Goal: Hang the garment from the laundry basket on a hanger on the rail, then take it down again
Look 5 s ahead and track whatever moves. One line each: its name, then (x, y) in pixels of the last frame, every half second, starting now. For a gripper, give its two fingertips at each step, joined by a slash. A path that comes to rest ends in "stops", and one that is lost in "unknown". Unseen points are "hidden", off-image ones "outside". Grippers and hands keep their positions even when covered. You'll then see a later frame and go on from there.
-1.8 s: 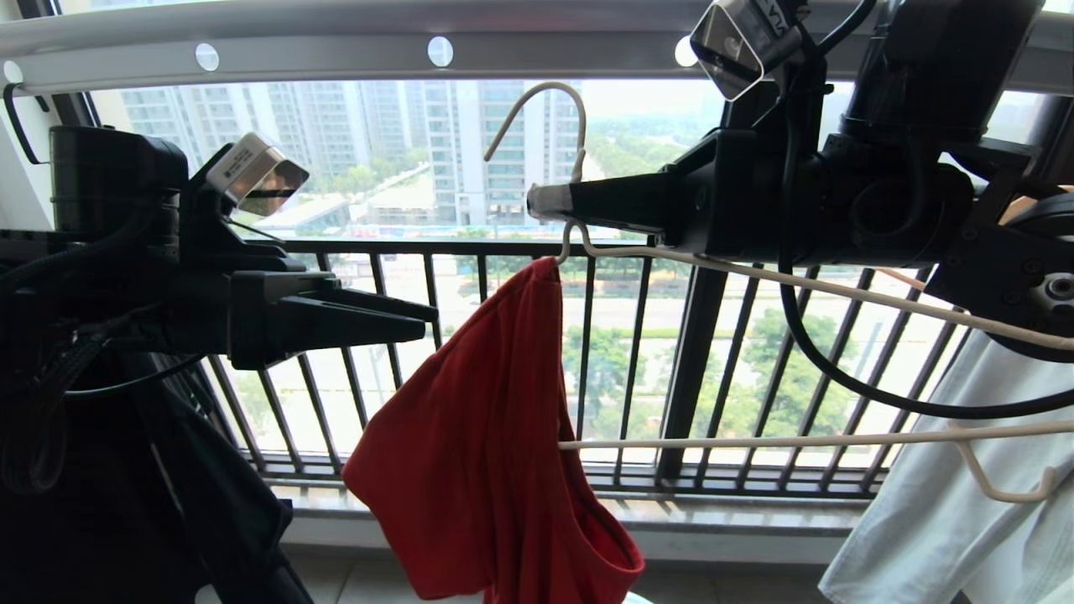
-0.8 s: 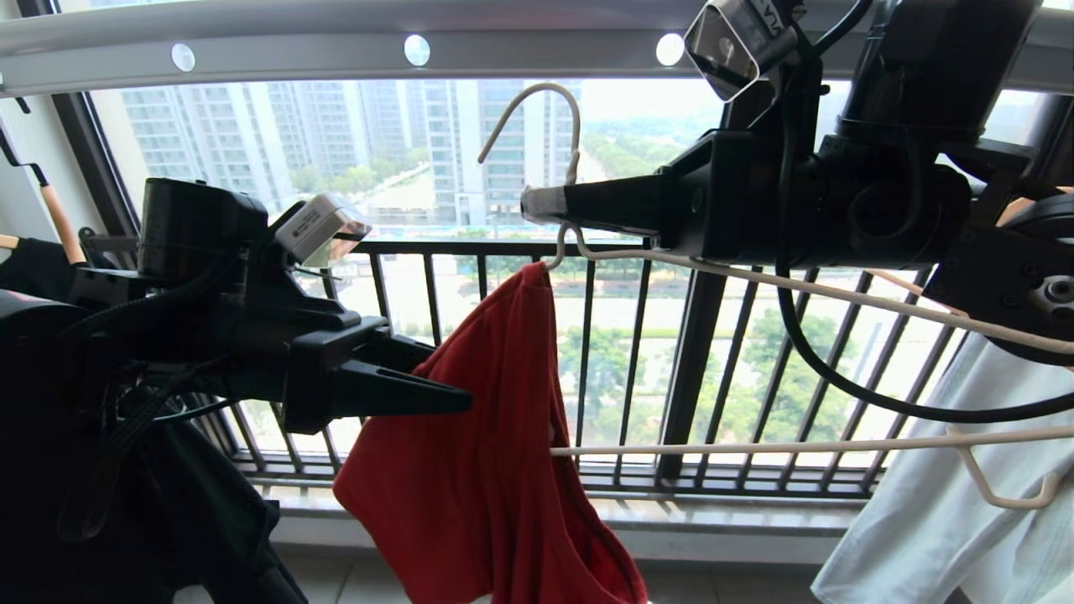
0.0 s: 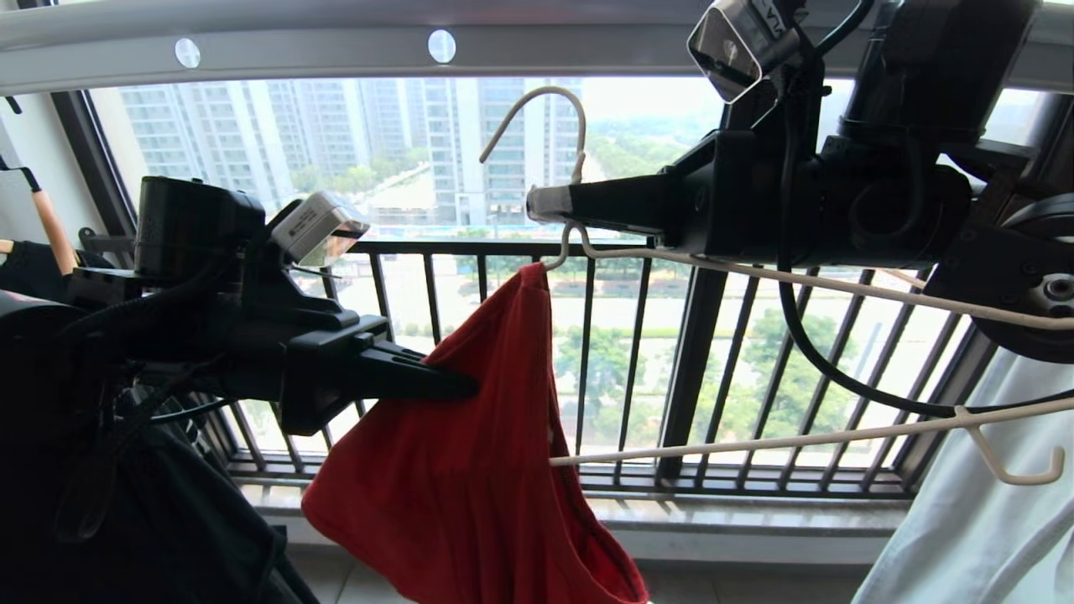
red T-shirt: (475, 471) (457, 478) (439, 472) (415, 463) (367, 453) (337, 445) (332, 440) (327, 434) (319, 432) (313, 431) (308, 430)
cream wire hanger: (691, 331) (689, 347) (661, 339) (614, 322) (512, 295) (472, 286) (463, 275) (457, 269) (452, 263) stops
robot's left gripper: (477, 376)/(476, 379) (476, 376)/(474, 379) (462, 361)/(462, 364) (431, 339)/(430, 342) (377, 323)/(376, 326) (351, 321)/(350, 324) (343, 309)/(342, 312) (338, 304)/(337, 307) (332, 301)/(331, 303) (324, 296)/(323, 298) (322, 295)/(321, 297)
robot's right gripper: (530, 204)/(531, 205) (528, 202)/(533, 213) (572, 214)/(581, 225) (629, 207)/(635, 223) (700, 227)/(703, 245) (719, 311)/(727, 318) (687, 428)/(688, 428) (618, 482)/(634, 480) (564, 478)/(611, 482) (543, 460)/(602, 475) (507, 504)/(579, 504)

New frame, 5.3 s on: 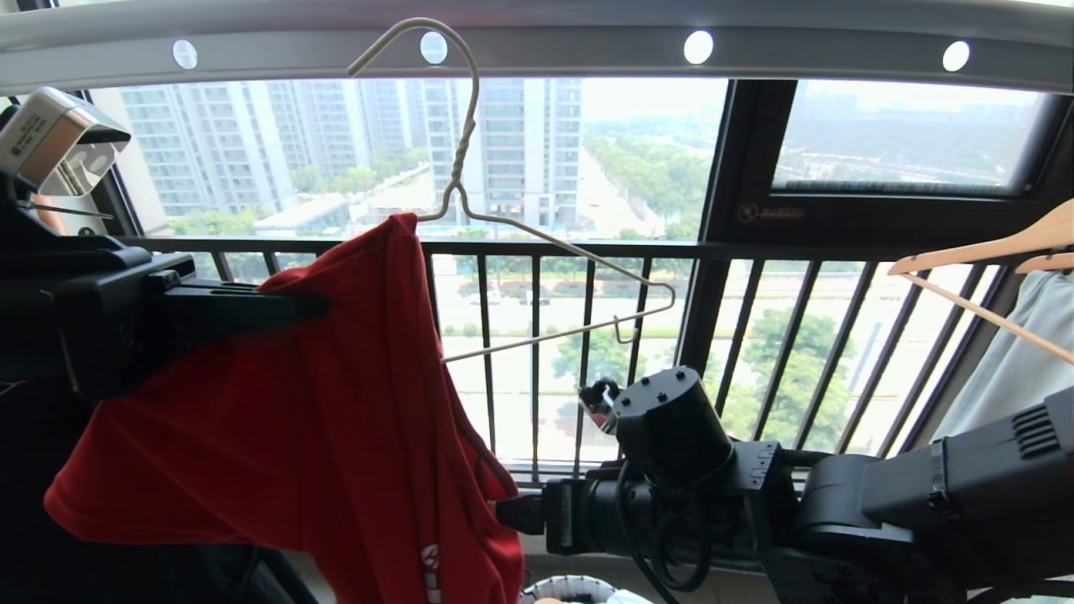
red T-shirt: (305, 430) (309, 431) (337, 433) (340, 428) (353, 428) (364, 432) (372, 440) (397, 449) (419, 453) (435, 457) (450, 463)
cream wire hanger: (446, 258) (443, 255) (440, 252) (433, 233) (440, 237) (448, 244) (460, 257) (483, 277) (497, 293) (503, 307) (519, 326)
robot's left gripper: (322, 295)/(320, 297) (317, 293)/(316, 296) (313, 292)/(312, 294) (282, 273)/(279, 275) (280, 277)/(277, 279) (296, 292)/(292, 295) (311, 300)/(308, 302) (343, 318)/(341, 321) (370, 323)/(369, 325) (386, 329)/(386, 331) (407, 344)/(407, 345)
robot's right gripper: (492, 515)/(569, 510) (519, 507)/(568, 502) (587, 457)/(589, 457) (620, 410)/(621, 410) (640, 367)/(641, 367) (649, 352)/(651, 352) (664, 341)/(665, 341) (672, 338)/(673, 339) (679, 345)/(680, 345) stops

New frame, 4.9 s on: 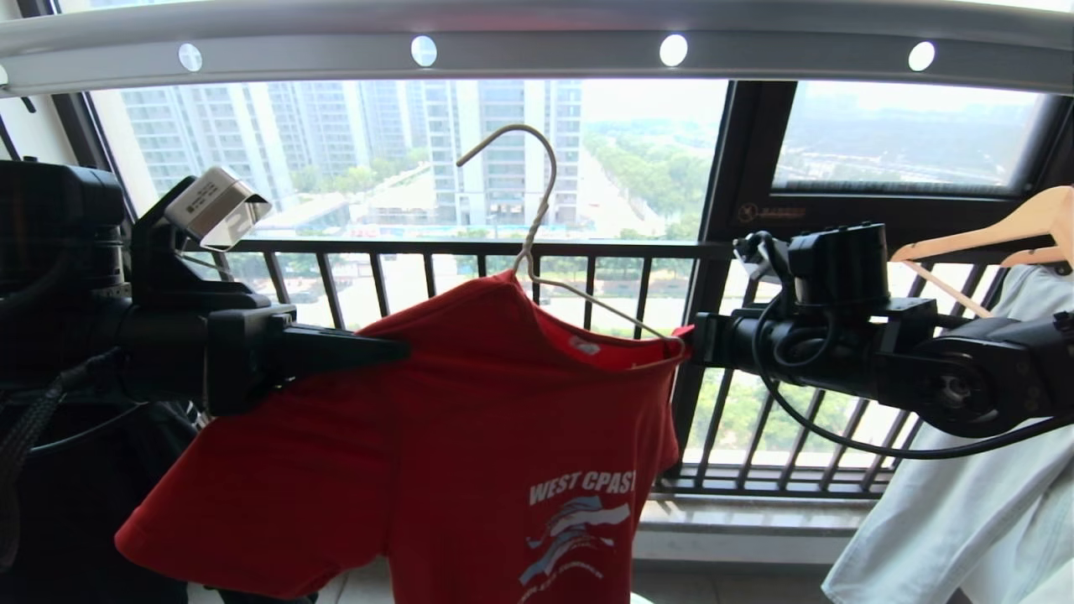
red T-shirt: (446, 461) (476, 474) (511, 475) (546, 475) (575, 470) (599, 462) (607, 464) (614, 466) (624, 465) (643, 452) (634, 443)
cream wire hanger: (517, 322) (534, 350) (558, 354) (581, 356) (604, 352) (625, 343) (633, 347) (641, 352) (636, 344) (634, 336) (632, 325)
robot's left gripper: (404, 342)/(404, 343) (434, 360)/(435, 362) (467, 394)/(469, 397) (505, 396)/(508, 400) (536, 364)/(541, 367) (562, 371)/(569, 374) (561, 382)/(567, 386) (585, 387)/(592, 392) (584, 373)/(591, 376) (592, 365)/(599, 368) (594, 359)/(602, 362)
robot's right gripper: (682, 338)/(684, 338) (699, 347)/(700, 347) (704, 325)/(706, 325) (714, 312)/(716, 312) (713, 291)/(715, 291) (717, 261)/(719, 261) (715, 267)/(717, 267) (711, 265)/(713, 265) (712, 262)/(714, 262) (684, 273)/(686, 273) (656, 278)/(702, 272)

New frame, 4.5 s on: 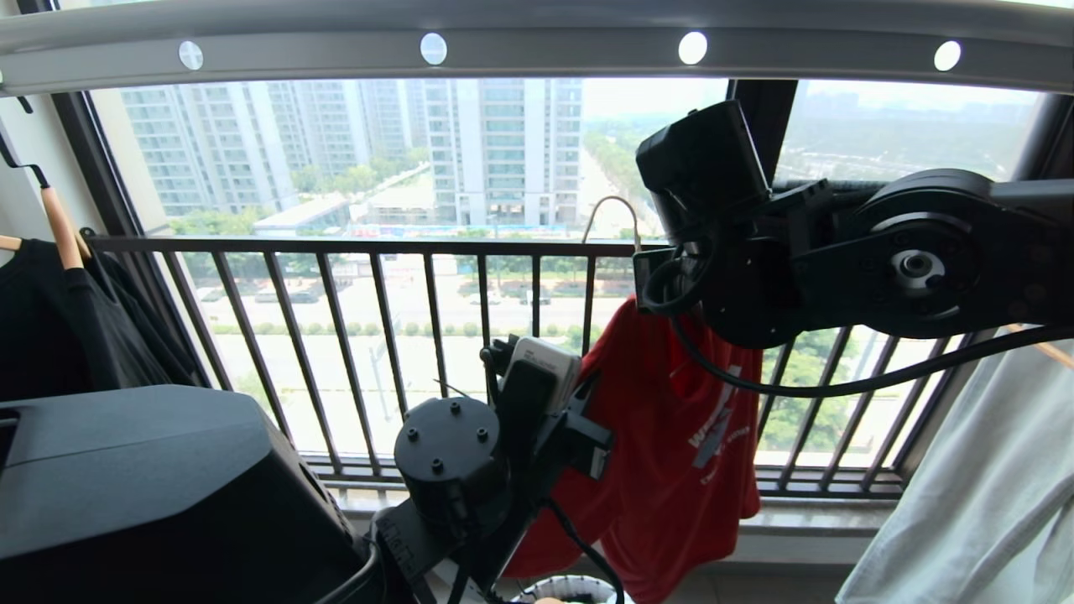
red T-shirt: (644, 451) (634, 442) (623, 433) (613, 427) (609, 433) (605, 438) (596, 442) (586, 446) (577, 441) stops
cream wire hanger: (634, 336) (632, 324) (630, 313) (628, 304) (627, 304) (626, 304) (618, 303) (608, 302) (600, 296) stops
robot's left gripper: (592, 363)/(599, 367) (594, 358)/(602, 361) (588, 343)/(595, 346) (584, 334)/(592, 337) (582, 322)/(590, 323) (590, 344)/(598, 346) (580, 360)/(587, 362) (559, 355)/(566, 357) (554, 349)/(561, 351) stops
robot's right gripper: (682, 274)/(684, 274) (655, 278)/(704, 272) (662, 284)/(750, 273) (758, 295)/(778, 294) (798, 292)/(800, 292) (816, 284)/(818, 283) (844, 285)/(846, 285) (830, 297)/(831, 297) (776, 289)/(782, 287) (704, 279)/(760, 267) (677, 275)/(750, 260)

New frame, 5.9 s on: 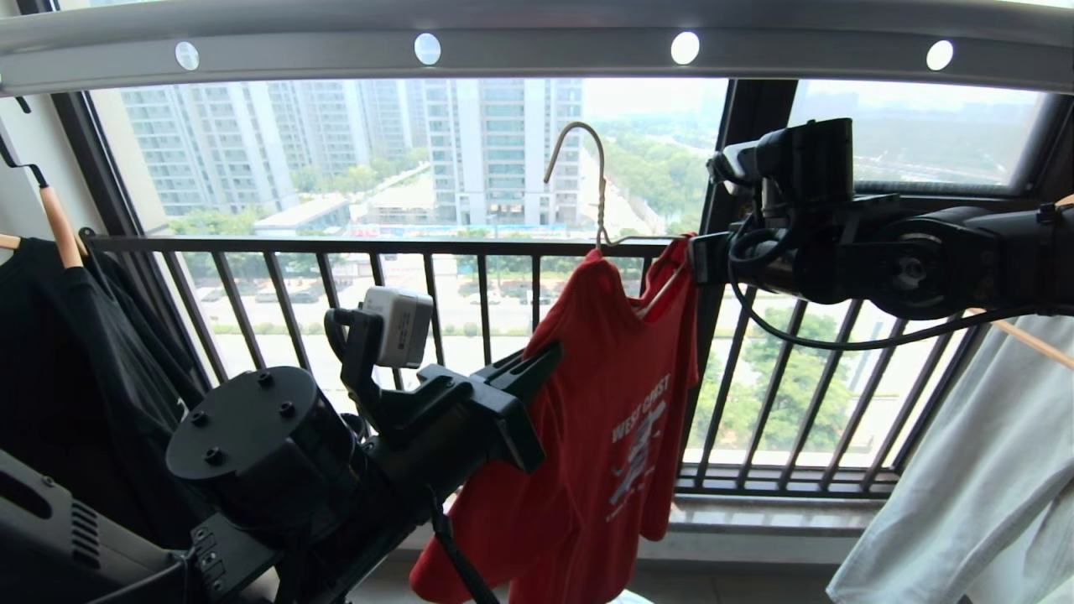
red T-shirt: (577, 435) (589, 444) (601, 453) (595, 453) (586, 446) (584, 441) (584, 442) (585, 444) (577, 437) (567, 431) (566, 427)
cream wire hanger: (601, 285) (604, 305) (607, 325) (602, 339) (594, 335) (590, 329) (594, 330) (597, 332) (591, 320) (586, 310) (586, 304)
robot's left gripper: (554, 339)/(561, 340) (554, 338)/(561, 339) (561, 369)/(567, 371) (563, 379)/(570, 382) (559, 366)/(566, 368) (558, 360)/(564, 361) (561, 362)/(568, 364) (566, 367)/(573, 368) (563, 358)/(570, 359) (563, 350)/(570, 351) (563, 344)/(570, 344)
robot's right gripper: (691, 258)/(735, 250) (715, 245)/(716, 245) (715, 243)/(716, 243) (689, 250)/(691, 249) (671, 260)/(673, 260) (649, 274)/(651, 274) (630, 287)/(632, 286) (602, 298)/(604, 297) (585, 306)/(587, 305) (582, 311)/(584, 310) (573, 315)/(593, 306)

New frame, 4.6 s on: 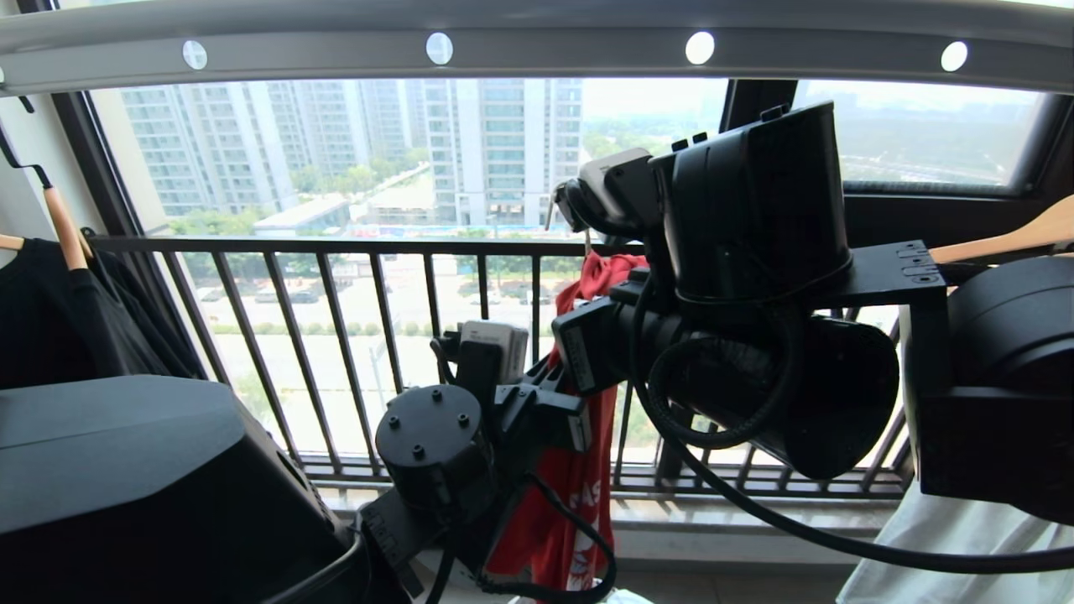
red T-shirt: (566, 430) (565, 426) (557, 418) (552, 432) (581, 461) (618, 494) (631, 503) (637, 507) (637, 505) (641, 507) (649, 513)
cream wire hanger: (586, 309) (585, 303) (576, 292) (579, 301) (613, 325) (640, 379) (652, 402) (656, 410) (655, 401) (659, 400) (668, 407)
robot's left gripper: (563, 349)/(570, 350) (563, 343)/(570, 344) (555, 330)/(563, 331) (551, 344)/(558, 345) (560, 379)/(567, 382) (562, 429)/(568, 434) (552, 452)/(557, 459) (542, 470)/(547, 478) (538, 462)/(543, 471) (534, 449)/(539, 458) (526, 431)/(531, 440)
robot's right gripper: (582, 311)/(584, 310) (566, 318)/(601, 303) (564, 309)/(644, 278) (687, 298)/(701, 293) (746, 326)/(748, 325) (798, 337)/(821, 309) (766, 378)/(794, 298) (769, 406)/(784, 299) (759, 471)/(747, 331) (748, 514)/(711, 357) (695, 479)/(674, 377)

